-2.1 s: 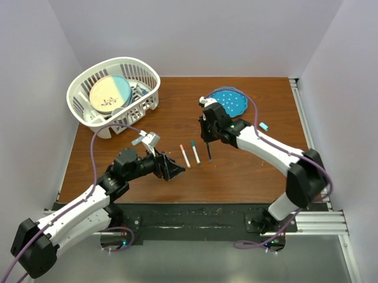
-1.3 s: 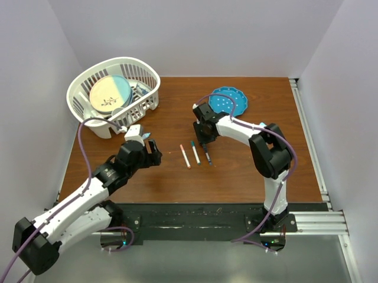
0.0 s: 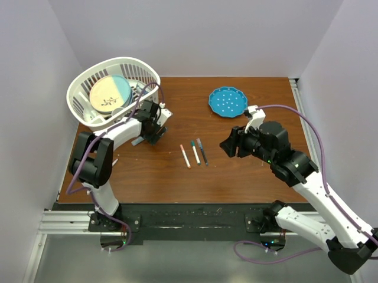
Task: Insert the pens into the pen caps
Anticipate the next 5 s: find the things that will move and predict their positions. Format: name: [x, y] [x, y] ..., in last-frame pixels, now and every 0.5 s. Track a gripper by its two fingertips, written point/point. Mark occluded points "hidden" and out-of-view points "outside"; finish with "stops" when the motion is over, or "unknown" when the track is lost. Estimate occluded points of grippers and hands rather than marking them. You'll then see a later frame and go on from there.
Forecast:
light blue highlighter: [140, 139] [140, 139] [143, 144] [142, 149] [141, 150] [145, 156] [158, 156] [182, 149] [193, 141] [195, 136] [196, 129]
robot's left gripper: [142, 132]/[153, 141] [141, 134]/[151, 143] [148, 141]/[155, 146] [143, 145]/[152, 151] [141, 147]/[148, 152] [148, 151]/[151, 154] [159, 154]/[163, 155] [188, 145]/[191, 145] [192, 137]/[196, 137] [192, 136]/[195, 135] [197, 134]/[198, 138]
robot's right gripper: [220, 144]/[230, 140] [223, 143]/[234, 140] [225, 144]/[235, 140] [227, 144]/[238, 140] [228, 144]/[238, 141] [227, 144]/[238, 141] [217, 153]/[227, 151] [195, 153]/[203, 150] [190, 153]/[197, 151] [193, 150]/[194, 150] [194, 139]/[195, 138]

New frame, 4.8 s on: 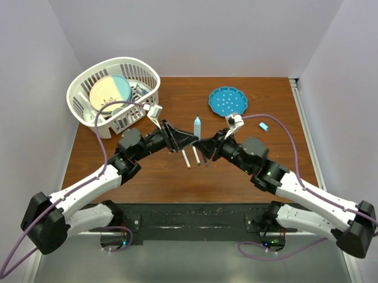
light blue highlighter: [197, 129] [195, 129] [193, 132] [194, 132] [185, 134] [182, 147] [182, 147] [181, 147] [181, 147] [181, 147] [181, 142]
light blue cap: [263, 126] [263, 126] [263, 126] [263, 126] [263, 126] [263, 126] [263, 126] [264, 126] [264, 127] [263, 127] [256, 123]
robot's left gripper: [195, 135]/[198, 137] [197, 135]/[197, 140] [198, 137]/[198, 139] [198, 136]/[199, 138] [186, 138]/[187, 140] [182, 151]/[184, 153] [181, 150]/[182, 152] [181, 150]/[183, 152] [181, 150]/[183, 152] [181, 150]/[182, 152] [180, 145]/[182, 147]
robot's right gripper: [194, 142]/[195, 142] [191, 142]/[192, 141] [189, 146]/[190, 145] [191, 152]/[196, 148] [232, 133]/[242, 131] [256, 124]/[267, 122] [257, 121]/[266, 118] [261, 123]/[270, 120] [259, 125]/[267, 123] [260, 126]/[264, 125] [255, 118]/[260, 118]

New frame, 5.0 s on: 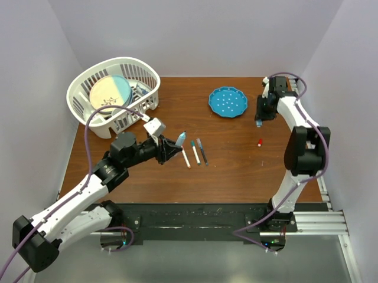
light blue highlighter: [180, 142] [188, 145] [189, 146] [189, 146] [189, 146] [188, 147] [186, 152] [184, 159] [184, 160] [199, 150] [215, 157]
light blue cap: [259, 123] [212, 126] [196, 129] [193, 130] [191, 133] [191, 138] [189, 141] hidden hidden hidden [212, 147]
robot's left gripper: [180, 145]/[182, 147] [188, 150]/[190, 151] [191, 150]/[192, 150] [190, 149]/[192, 150] [189, 149]/[191, 150] [188, 149]/[190, 150] [188, 154]/[190, 155] [186, 160]/[187, 162] [185, 162]/[186, 163] [174, 143]/[182, 150] [149, 145]/[166, 146]
robot's right gripper: [256, 119]/[260, 120] [210, 121]/[214, 121] [195, 124]/[199, 124] [192, 124]/[197, 125] [190, 127]/[194, 127] [189, 130]/[194, 130] [187, 139]/[191, 139] [182, 149]/[187, 149] [181, 148]/[185, 148] [193, 132]/[198, 132] [209, 144]/[213, 143]

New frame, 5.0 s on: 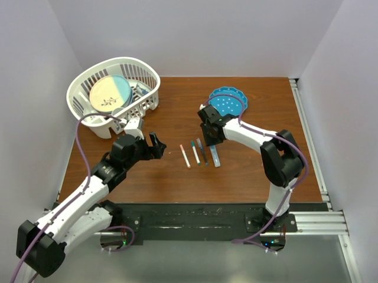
thin white pen: hidden hidden [112, 166] [112, 166] [112, 166] hidden [115, 160] [114, 161] [129, 158] [159, 154] [186, 150]
robot's left gripper: [148, 145]/[164, 145] [117, 156]/[132, 146] [95, 167]/[103, 153] [97, 181]/[102, 168] [104, 174]/[108, 163] [115, 170]/[120, 160] [111, 170]/[117, 161] [109, 166]/[114, 161] [110, 162]/[111, 162] [138, 151]/[138, 151] [186, 151]/[186, 151]
robot's right gripper: [209, 144]/[213, 143] [207, 142]/[211, 141] [203, 138]/[211, 136] [204, 125]/[212, 123] [205, 126]/[214, 125] [205, 127]/[214, 125] [206, 125]/[215, 124] [207, 124]/[216, 123] [207, 124]/[216, 123] [201, 130]/[211, 129] [192, 135]/[200, 136]

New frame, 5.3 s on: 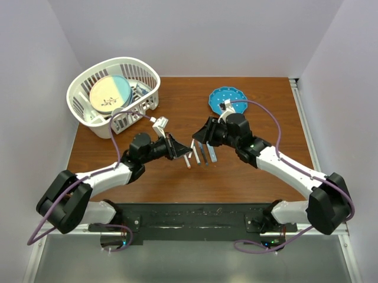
thin white pen: [191, 148] [192, 147] [191, 146] [179, 139] [170, 133] [165, 135] stops
robot's left gripper: [191, 149]/[191, 149] [193, 147]/[193, 147] [195, 150]/[195, 150] [190, 148]/[191, 148] [174, 140]/[174, 140] [167, 141]/[167, 141] stops
robot's right gripper: [193, 136]/[199, 137] [192, 140]/[192, 140] [189, 140]/[189, 140] [200, 130]/[208, 129] [251, 131]/[260, 134] [256, 138]/[267, 142] [250, 137]/[261, 139] [241, 140]/[251, 141] [245, 142]/[255, 144] [250, 141]/[260, 142] [254, 142]/[259, 143]

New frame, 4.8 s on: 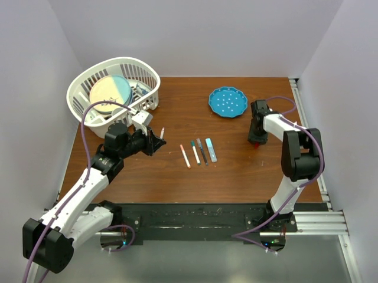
thin white pen: [162, 136] [170, 141] [181, 147] stops
small red cap: [256, 144] [239, 138] [215, 130] [194, 127] [186, 130] stops
robot's left gripper: [164, 141]/[165, 141] [166, 142]/[166, 142] [186, 153]/[186, 153] stops
robot's right gripper: [253, 142]/[259, 144] [255, 142]/[255, 142] [213, 128]/[213, 128] [192, 124]/[192, 124] [186, 128]/[186, 128] [185, 128]/[186, 128] [185, 128]/[185, 128] [185, 129]/[185, 129] [185, 127]/[185, 127] [184, 127]/[185, 127] [185, 131]/[185, 131]

